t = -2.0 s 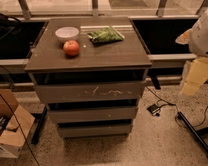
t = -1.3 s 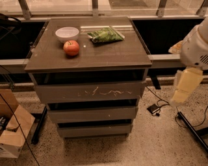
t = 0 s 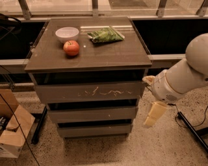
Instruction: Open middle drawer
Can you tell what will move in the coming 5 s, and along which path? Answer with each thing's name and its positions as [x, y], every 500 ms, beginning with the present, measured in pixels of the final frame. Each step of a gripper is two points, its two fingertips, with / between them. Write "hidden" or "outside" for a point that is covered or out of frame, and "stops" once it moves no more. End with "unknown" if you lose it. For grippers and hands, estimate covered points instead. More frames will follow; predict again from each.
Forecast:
robot gripper: [146, 126]/[143, 79] [130, 133]/[133, 90] [119, 138]/[127, 99] [115, 138]/[124, 104] [113, 138]/[122, 106] [109, 135]/[120, 105] [106, 133]/[119, 105] [105, 129]/[118, 104] [105, 124]/[117, 102] [105, 121]/[114, 104] [106, 117]/[111, 106]

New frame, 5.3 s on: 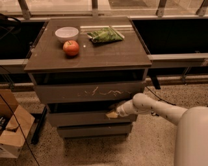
grey drawer: [92, 116] [92, 116] [92, 116] [92, 116] [92, 116] [93, 118] [93, 120] [93, 122] stops
robot gripper: [107, 115]/[110, 108] [106, 115]/[109, 108] [105, 118]/[110, 106] [104, 124]/[113, 104] [108, 130]/[115, 107] [110, 126]/[113, 115] [112, 127]/[113, 119] [112, 133]/[113, 122] [111, 142]/[113, 123] [112, 144]/[116, 121] [113, 146]/[118, 121]

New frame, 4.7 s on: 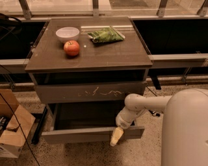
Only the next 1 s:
robot gripper: [112, 145]/[117, 121] [114, 147]/[118, 123] [116, 150]/[118, 128]

